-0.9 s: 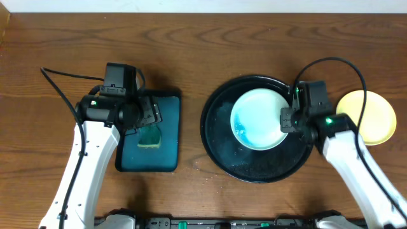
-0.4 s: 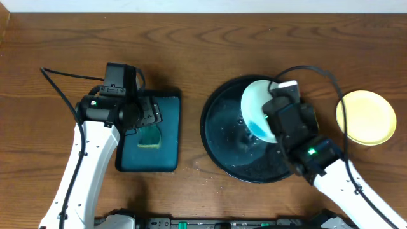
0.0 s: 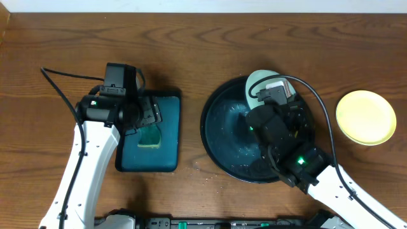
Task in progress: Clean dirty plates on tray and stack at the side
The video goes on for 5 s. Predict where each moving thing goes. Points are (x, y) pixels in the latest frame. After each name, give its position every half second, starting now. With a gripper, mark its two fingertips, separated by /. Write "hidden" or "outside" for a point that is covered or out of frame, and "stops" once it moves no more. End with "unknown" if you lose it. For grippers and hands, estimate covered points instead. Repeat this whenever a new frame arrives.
pale mint plate: (272, 101) (276, 101) (280, 100) (280, 100) (280, 100) (281, 101) (292, 109) (325, 108) (357, 115) (366, 117) (367, 116)
robot's right gripper: (296, 95)/(296, 95) (301, 95)/(301, 95) (302, 95)/(302, 95) (302, 95)/(302, 95) (304, 95)/(304, 95) (304, 95)/(304, 95) (320, 109)/(320, 109) (388, 128)/(388, 128) (383, 120)/(390, 132) (302, 108)/(328, 112) (288, 120)/(317, 116)

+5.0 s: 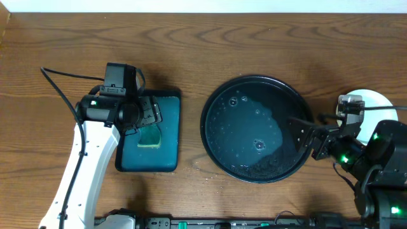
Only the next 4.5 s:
robot's left gripper: (136, 110)/(160, 105) (136, 110)/(160, 105) (136, 110)/(160, 105) (136, 110)/(160, 105) (124, 103)/(150, 99) (113, 116)/(141, 116) (114, 125)/(140, 125) (118, 128)/(143, 127) stops
robot's right gripper: (289, 119)/(318, 115) (289, 135)/(321, 129) stops

